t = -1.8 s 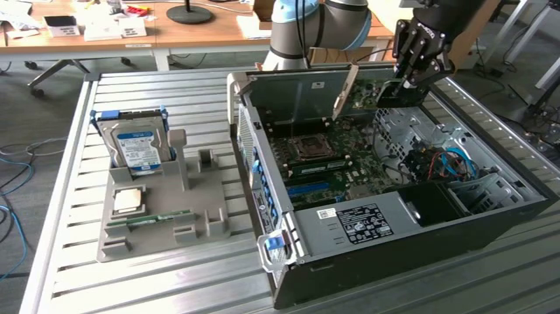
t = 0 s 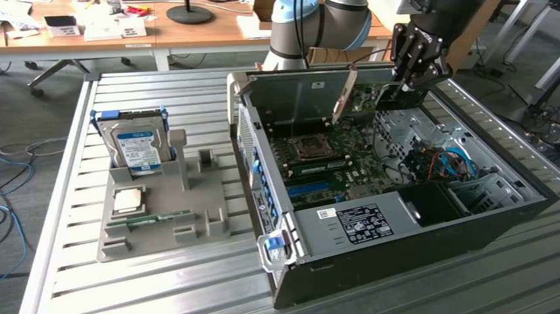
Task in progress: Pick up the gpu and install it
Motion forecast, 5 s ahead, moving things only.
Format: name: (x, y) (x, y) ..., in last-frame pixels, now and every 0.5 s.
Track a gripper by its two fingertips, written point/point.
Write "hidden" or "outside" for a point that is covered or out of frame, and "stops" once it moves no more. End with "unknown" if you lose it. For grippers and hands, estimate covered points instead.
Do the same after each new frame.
graphics card with metal bracket: (380, 94) (379, 95) (377, 96) (376, 97) (375, 97) (374, 97) (374, 97) (372, 97) (371, 98) stops
gripper: (393, 90)/(397, 97) (391, 91)/(395, 97) (389, 91)/(394, 98) (389, 91)/(394, 98) (388, 91)/(392, 98) (388, 91)/(392, 98) (386, 91)/(391, 98) (385, 91)/(390, 98) (384, 91)/(388, 98) stops

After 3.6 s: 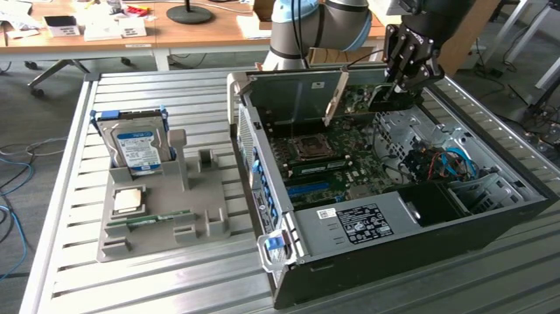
graphics card with metal bracket: (372, 97) (371, 98) (369, 99) (368, 100) (368, 101) (368, 103) (368, 105) (367, 107) (364, 108) (362, 108) (358, 109)
gripper: (385, 91)/(390, 98) (383, 92)/(387, 98) (382, 92)/(386, 99) (381, 95)/(385, 101) (381, 95)/(385, 102) (382, 96)/(386, 103) (381, 100)/(385, 107) (381, 102)/(385, 109) (378, 102)/(383, 109) (375, 103)/(379, 110) (372, 103)/(376, 110)

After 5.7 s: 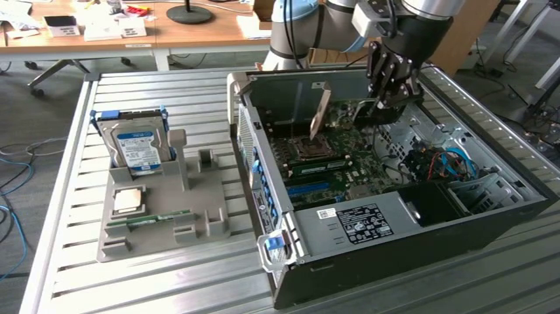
graphics card with metal bracket: (355, 112) (354, 115) (353, 117) (352, 119) (352, 121) (352, 121) stops
gripper: (370, 107)/(373, 114) (368, 111)/(372, 118) (367, 112)/(371, 119) (366, 115)/(370, 122) (366, 115)/(370, 122) (366, 115)/(370, 123) stops

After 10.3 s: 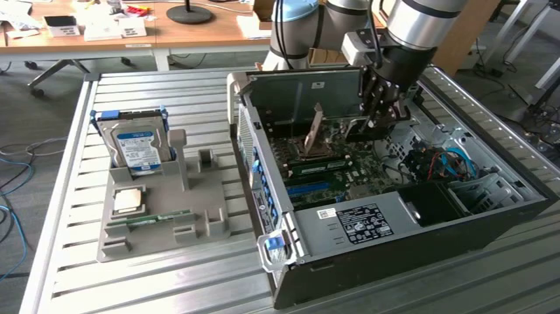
graphics card with metal bracket: (347, 129) (347, 131) (347, 134) (347, 136) (347, 137) (348, 138) (348, 139) (346, 139) (344, 140) stops
gripper: (362, 125)/(366, 132) (363, 126)/(367, 133) (362, 128)/(366, 136) (362, 131)/(366, 138) (363, 133)/(367, 140) (363, 134)/(367, 141) (363, 134)/(367, 141) (361, 135)/(365, 142) (361, 135)/(365, 142) (360, 135)/(364, 142) (356, 136)/(360, 143)

